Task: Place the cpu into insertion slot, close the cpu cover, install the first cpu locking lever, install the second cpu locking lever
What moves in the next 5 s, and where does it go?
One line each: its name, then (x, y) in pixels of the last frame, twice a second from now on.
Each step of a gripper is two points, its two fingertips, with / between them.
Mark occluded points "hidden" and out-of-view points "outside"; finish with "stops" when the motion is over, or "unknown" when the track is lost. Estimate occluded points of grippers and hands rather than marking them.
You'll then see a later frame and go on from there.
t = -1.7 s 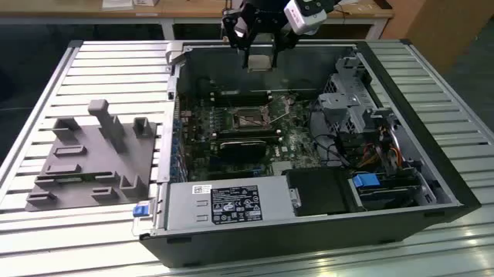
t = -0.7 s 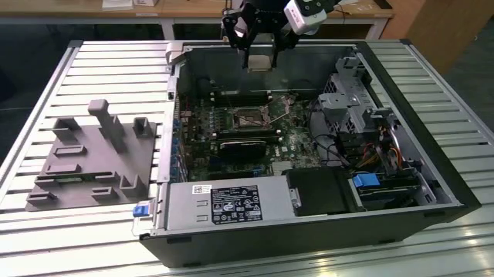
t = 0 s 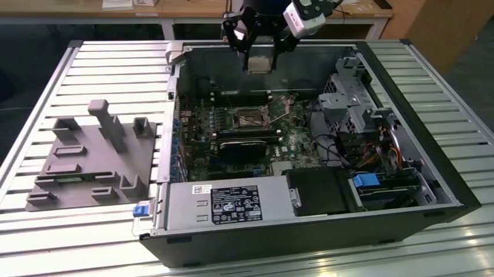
silver square CPU: (259, 65) (259, 68) (258, 71) (258, 75) (257, 78) (257, 82) (257, 85) (256, 88) (256, 90) stops
gripper: (270, 73)/(248, 73) (269, 75)/(248, 75) (269, 79)/(247, 79) (268, 82)/(247, 82) (268, 85)/(247, 85) (267, 88)/(247, 88) (267, 90)/(247, 90) (267, 92)/(246, 92) (266, 95)/(246, 95) stops

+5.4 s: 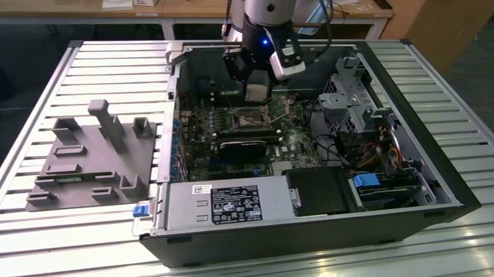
gripper: (267, 99)/(247, 97) (267, 100)/(248, 97) (268, 101)/(249, 96) (268, 102)/(249, 96) (269, 103)/(250, 96) (269, 104)/(251, 96) (269, 105)/(252, 96) stops

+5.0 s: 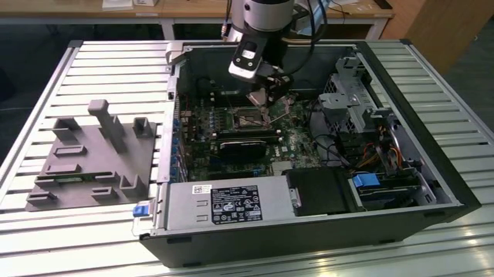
gripper: (269, 109)/(257, 96) (268, 110)/(258, 97) (268, 111)/(259, 97) (268, 112)/(260, 98) (267, 113)/(261, 98) (267, 114)/(261, 100) (266, 114)/(261, 100) (265, 116)/(261, 101) (264, 117)/(261, 102) stops

